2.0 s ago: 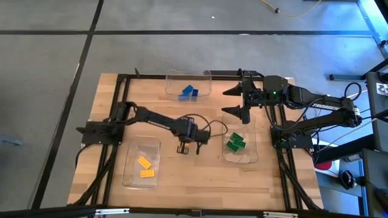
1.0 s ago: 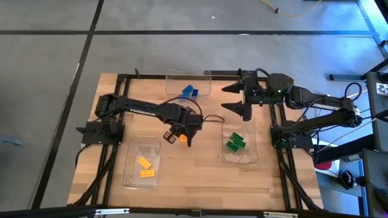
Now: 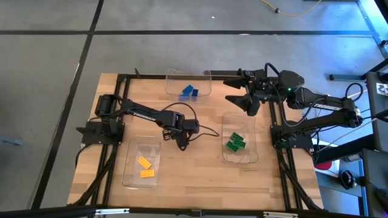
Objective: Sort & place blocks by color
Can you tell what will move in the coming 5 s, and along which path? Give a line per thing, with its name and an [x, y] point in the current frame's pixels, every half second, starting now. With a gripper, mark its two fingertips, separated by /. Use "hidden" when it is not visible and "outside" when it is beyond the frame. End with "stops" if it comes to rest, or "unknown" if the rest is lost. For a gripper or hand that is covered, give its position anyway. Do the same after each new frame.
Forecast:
yellow toy brick: hidden hidden [178, 133] [177, 120] [177, 108] [173, 108] [172, 108] [172, 108] [172, 107] [172, 109] [167, 127]
robot's left gripper: [189, 133]/[181, 135] [187, 135]/[180, 137] [187, 131]/[183, 133] [186, 100]/[187, 105] [182, 99]/[183, 104] [175, 103]/[175, 109] [175, 105]/[175, 111] [175, 104]/[175, 110] [175, 103]/[175, 109] [175, 102]/[175, 108] [174, 125]/[173, 130]
robot's right gripper: [226, 97]/[224, 83] [226, 97]/[224, 83] [226, 97]/[224, 82] [228, 106]/[228, 90] [229, 110]/[229, 94] [227, 105]/[228, 90] [227, 105]/[228, 90] [227, 104]/[228, 90] [235, 102]/[235, 101] [241, 105]/[241, 105] [241, 105]/[241, 105]

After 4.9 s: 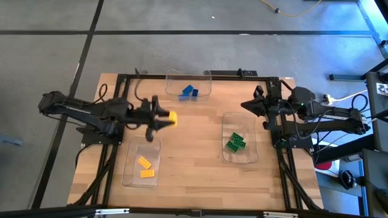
yellow toy brick: [173, 119] [144, 161] hidden hidden [138, 168] stops
robot's left gripper: [176, 115]/[175, 120] [146, 157]/[144, 162] [143, 163]/[141, 168] [144, 161]/[140, 170] [159, 144]/[156, 155] [176, 93]/[177, 104] [177, 106]/[177, 106] [160, 114]/[160, 114] [151, 120]/[151, 120] [153, 122]/[153, 122] [153, 122]/[153, 122]
robot's right gripper: [241, 105]/[241, 105] [241, 105]/[241, 105] [241, 105]/[241, 105] [240, 105]/[240, 105] [240, 106]/[240, 106] [240, 106]/[240, 106] [240, 108]/[240, 108] [241, 110]/[241, 110] [240, 110]/[240, 110] [240, 110]/[240, 110] [246, 118]/[246, 118]

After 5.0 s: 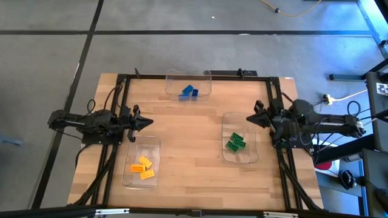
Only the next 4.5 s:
robot's right gripper: [246, 118]/[246, 118] [248, 131]/[248, 131] [243, 122]/[243, 122] stops

